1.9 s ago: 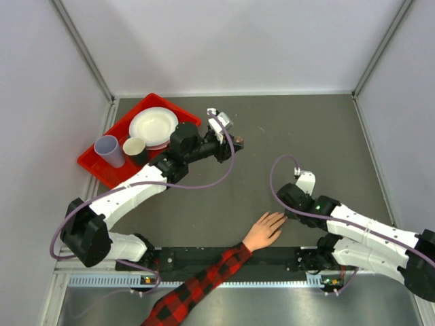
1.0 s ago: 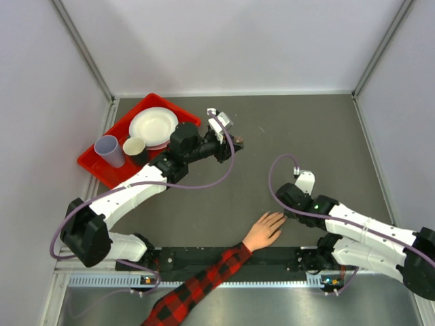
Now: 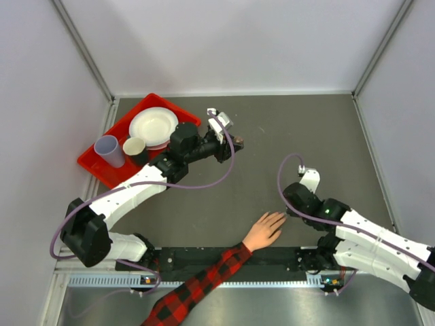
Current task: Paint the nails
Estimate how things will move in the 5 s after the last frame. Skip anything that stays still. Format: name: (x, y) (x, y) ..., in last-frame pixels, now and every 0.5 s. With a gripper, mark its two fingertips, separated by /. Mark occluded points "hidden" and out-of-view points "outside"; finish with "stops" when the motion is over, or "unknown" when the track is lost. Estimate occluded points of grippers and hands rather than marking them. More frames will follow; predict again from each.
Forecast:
nail polish bottle: (239, 142) (239, 142) (239, 142) (239, 142) (239, 142) (241, 150) (243, 170) (242, 175) stops
white brush cap: (288, 213) hidden hidden hidden (288, 208) hidden (272, 158) (249, 155) (243, 158) (241, 159) (240, 161)
robot's left gripper: (239, 141)/(243, 146) (239, 141)/(243, 146) (239, 141)/(243, 145) (239, 141)/(243, 145) (239, 141)/(242, 145) (245, 149)/(248, 154) (247, 172)/(248, 177) (247, 176)/(247, 182) stops
robot's right gripper: (291, 204)/(292, 204) (287, 207)/(288, 207) (289, 209)/(290, 209) (290, 208)/(291, 208) (292, 205)/(293, 205) (292, 180)/(293, 180) (273, 153)/(274, 152) (247, 154)/(248, 154) (242, 156)/(243, 155) (242, 156)/(243, 156) (241, 159)/(241, 159)

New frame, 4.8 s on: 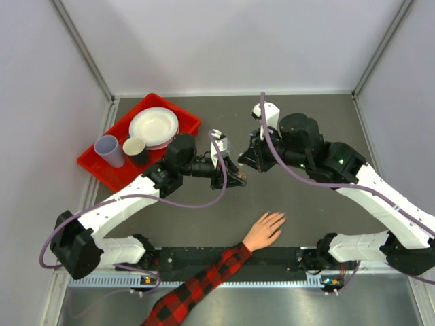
white brush cap: (241, 160) (240, 163) (241, 164) (243, 162) (243, 159) (242, 160) (240, 163) (240, 167) (239, 170) hidden (240, 171)
robot's left gripper: (246, 178)/(246, 184) (245, 178)/(246, 184) (245, 179)/(245, 184) (245, 178)/(246, 183) (245, 178)/(246, 183) (245, 178)/(246, 183) (245, 178)/(246, 183) (245, 178)/(245, 183) (243, 180)/(244, 185) (232, 168)/(235, 173) (242, 171)/(243, 176)
robot's right gripper: (241, 158)/(242, 157) (240, 162)/(241, 161) (242, 162)/(243, 162) (243, 159)/(244, 159) (243, 156)/(244, 156) (242, 158)/(243, 157) (241, 160)/(241, 160) (240, 168)/(240, 168) (239, 172)/(239, 171) (231, 163)/(232, 163) (237, 170)/(254, 157)

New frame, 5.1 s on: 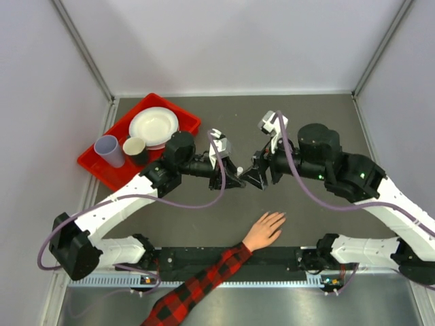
nail polish bottle: (241, 180) (241, 187) (238, 178) hidden (243, 186) (242, 187) (242, 187) (238, 182) (233, 175) (237, 178) (242, 187)
robot's left gripper: (245, 179)/(245, 185) (246, 189)/(244, 195) (241, 176)/(242, 181) (235, 167)/(237, 172) (246, 184)/(246, 189) (247, 188)/(245, 193) (246, 189)/(245, 194) (243, 181)/(243, 186) (233, 170)/(235, 175) (243, 176)/(243, 181) (246, 189)/(245, 194)
robot's right gripper: (240, 174)/(251, 159) (238, 177)/(239, 173) (238, 167)/(238, 167) (232, 163)/(244, 161) (246, 167)/(255, 157) (239, 180)/(242, 173) (240, 177)/(241, 174) (237, 170)/(237, 170) (231, 163)/(231, 162) (234, 177)/(249, 164) (240, 177)/(245, 167)

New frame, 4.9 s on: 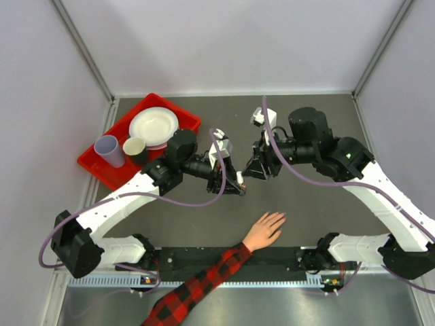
nail polish bottle: (242, 187) (241, 186) (241, 180) hidden (237, 174) (237, 177) (238, 180) (240, 180) hidden (235, 167) (240, 181)
white brush cap: (240, 177) (239, 176) (239, 171) hidden (236, 165) (236, 168) (236, 171) (237, 171) hidden (235, 158) (238, 171)
robot's left gripper: (246, 188)/(245, 193) (246, 188)/(245, 193) (245, 183)/(245, 189) (233, 169)/(236, 174) (237, 166)/(239, 171) (243, 183)/(243, 188) (243, 184)/(242, 189) (243, 179)/(243, 184) (236, 168)/(238, 173) (239, 167)/(240, 171) (245, 183)/(244, 188)
robot's right gripper: (242, 173)/(247, 166) (236, 178)/(239, 171) (236, 172)/(237, 170) (229, 159)/(231, 158) (228, 175)/(246, 161) (239, 171)/(244, 164) (232, 176)/(235, 169) (234, 168)/(234, 167) (233, 159)/(234, 159) (237, 163)/(256, 151) (238, 170)/(243, 159)

